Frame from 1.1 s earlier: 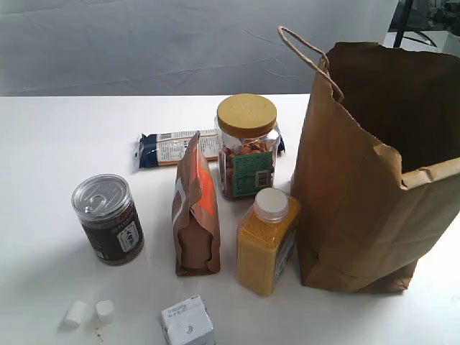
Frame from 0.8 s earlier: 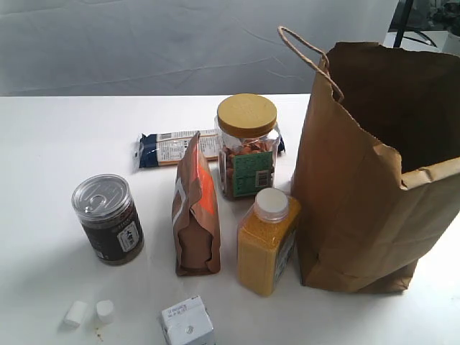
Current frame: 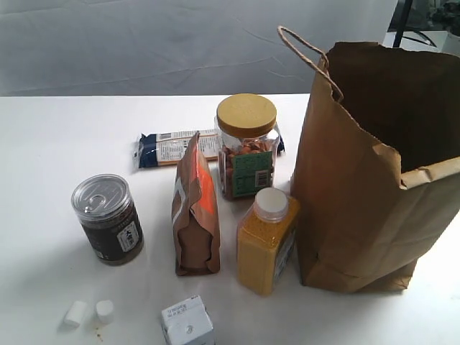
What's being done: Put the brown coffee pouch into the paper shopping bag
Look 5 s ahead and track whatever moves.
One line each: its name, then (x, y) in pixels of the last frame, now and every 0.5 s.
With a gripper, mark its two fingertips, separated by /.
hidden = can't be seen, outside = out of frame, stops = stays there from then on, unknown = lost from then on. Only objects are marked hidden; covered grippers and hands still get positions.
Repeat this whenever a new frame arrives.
brown coffee pouch: (196, 208) (196, 208) (196, 208) (192, 201) (185, 160) (218, 82) (304, 20) hidden hidden hidden (423, 93)
brown paper shopping bag: (377, 167) (375, 167) (371, 164) (368, 150) (383, 154) (388, 156) (389, 157) (394, 152) (383, 155) stops
robot's right gripper: outside (179, 148)/(190, 145) (163, 196)/(210, 184) (185, 196)/(197, 193) (179, 142)/(192, 140) (209, 48)/(225, 47) outside outside outside outside (413, 86)/(421, 84)

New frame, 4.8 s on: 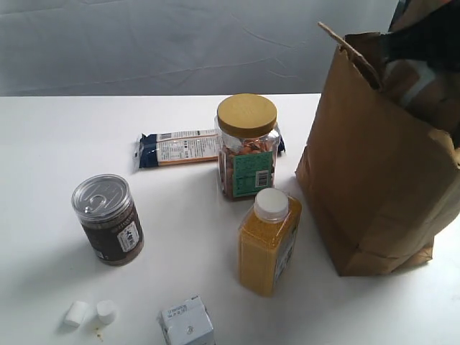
brown coffee pouch: (425, 81) (420, 111) hidden hidden hidden hidden hidden hidden hidden hidden hidden
robot's right gripper: (438, 58)/(447, 56) (393, 102)/(410, 99) (407, 69)/outside outside outside outside outside outside stops

